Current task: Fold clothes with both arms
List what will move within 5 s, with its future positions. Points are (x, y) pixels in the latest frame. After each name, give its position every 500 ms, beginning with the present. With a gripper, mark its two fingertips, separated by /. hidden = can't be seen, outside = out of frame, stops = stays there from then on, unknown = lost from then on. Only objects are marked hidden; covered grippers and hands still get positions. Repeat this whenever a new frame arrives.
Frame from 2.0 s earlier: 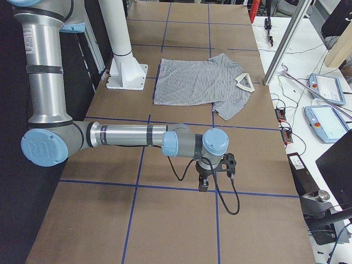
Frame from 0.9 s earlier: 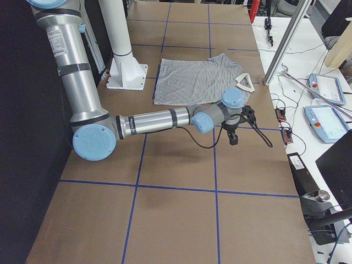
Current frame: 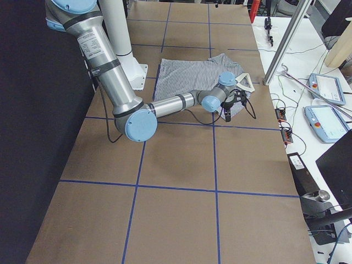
robot's left gripper: (219, 3)/(216, 8) (221, 9)/(219, 14) (221, 9)/(219, 14) (221, 8)/(219, 13) (221, 8)/(219, 13) (221, 8)/(219, 13) (221, 8)/(219, 13) (221, 8)/(219, 13) (221, 8)/(219, 13) (222, 13)/(221, 18) (218, 34)/(221, 39)
robot's right gripper: (226, 109)/(227, 121) (226, 110)/(228, 121) (225, 113)/(227, 123) (224, 114)/(226, 124) (225, 116)/(226, 121) (227, 115)/(227, 115) (226, 102)/(226, 103) (227, 90)/(227, 90) (229, 88)/(230, 88) (228, 83)/(230, 90) (224, 82)/(225, 92)

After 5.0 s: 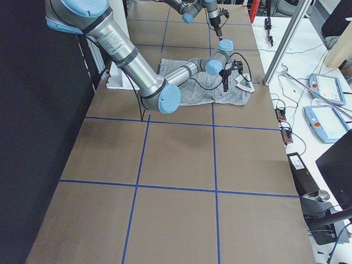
robot's left gripper: (218, 36)/(221, 41) (221, 47)/(224, 52) (222, 50)/(225, 56) (222, 51)/(225, 57) (222, 52)/(224, 57) (224, 55)/(224, 56) (225, 55)/(225, 55) (228, 57)/(228, 57) (229, 67)/(229, 67) (228, 67)/(230, 70) (217, 59)/(220, 63)
robot's right gripper: (224, 82)/(225, 91) (225, 81)/(227, 92) (225, 84)/(227, 95) (226, 84)/(228, 95) (226, 84)/(228, 96) (226, 85)/(228, 96) (226, 85)/(228, 96) (226, 86)/(228, 97) (225, 88)/(227, 99) (225, 88)/(227, 99) (221, 86)/(223, 98)

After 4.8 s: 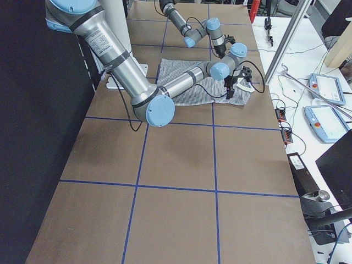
robot's left gripper: (224, 65)/(227, 69) (209, 49)/(211, 54) (199, 36)/(199, 41) (198, 34)/(198, 38) (198, 34)/(198, 38) (198, 34)/(198, 38) (198, 33)/(198, 37) (198, 33)/(198, 37) (198, 35)/(198, 39) (187, 45)/(189, 50) (169, 54)/(172, 60)
robot's right gripper: (225, 87)/(227, 99) (211, 88)/(211, 99) (187, 91)/(185, 101) (168, 91)/(165, 101) (163, 95)/(159, 105) (160, 97)/(157, 106) (158, 98)/(155, 107) (156, 102)/(156, 103) (157, 99)/(157, 99) (162, 94)/(162, 94) (166, 91)/(166, 91)

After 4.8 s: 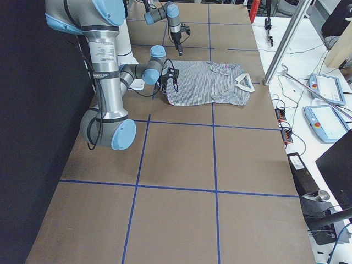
striped polo shirt: (203, 82) (203, 82) (203, 82) (203, 82) (203, 82) (201, 81) (200, 80) (187, 78) (192, 79) (196, 80) (199, 80)
robot's left gripper: (177, 50)/(180, 56) (165, 56)/(168, 62) (163, 57)/(167, 63) (162, 58)/(165, 63) (163, 61)/(164, 63) (163, 59)/(163, 59) (160, 52)/(160, 52) (145, 47)/(145, 47) (148, 44)/(148, 44) (170, 42)/(170, 42) (190, 47)/(190, 47)
robot's right gripper: (165, 92)/(165, 92) (166, 90)/(166, 90) (167, 90)/(167, 90) (167, 89)/(167, 89) (167, 89)/(167, 89) (167, 88)/(167, 89) (158, 85)/(158, 85) (143, 82)/(143, 82) (151, 81)/(151, 81) (176, 85)/(176, 85) (202, 88)/(202, 88)

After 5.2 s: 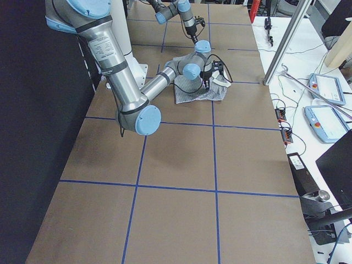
robot's left gripper: (197, 48)/(197, 48) (207, 50)/(207, 50) (210, 52)/(210, 53) (211, 54)/(211, 54) (211, 54)/(212, 54) (211, 52)/(213, 55) (208, 50)/(211, 55) stops
robot's right gripper: (208, 89)/(208, 89) (219, 93)/(219, 93) (224, 94)/(224, 94) (226, 92)/(226, 93) (224, 93)/(224, 93) (223, 91)/(224, 96) (214, 87)/(214, 98) (196, 88)/(194, 99) (190, 90)/(187, 101) (189, 92)/(186, 102) (189, 93)/(186, 103)

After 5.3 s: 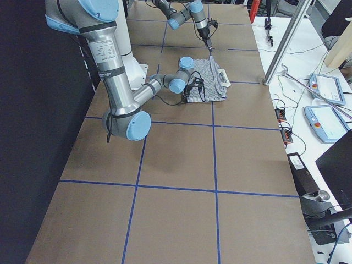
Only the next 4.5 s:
striped polo shirt: (205, 80) (199, 83) (193, 86) (187, 89) (179, 92) (171, 95) stops
robot's left gripper: (207, 48)/(211, 52) (207, 48)/(211, 52) (207, 48)/(211, 52) (208, 47)/(211, 52) (207, 47)/(210, 51) (203, 49)/(206, 53) (180, 58)/(185, 63) (164, 63)/(170, 69) stops
robot's right gripper: (188, 94)/(186, 103) (187, 99)/(187, 100) (184, 98)/(184, 98) (161, 99)/(161, 100) (143, 100)/(143, 101) (150, 89)/(148, 94) (177, 76)/(172, 87) (185, 76)/(180, 87) stops

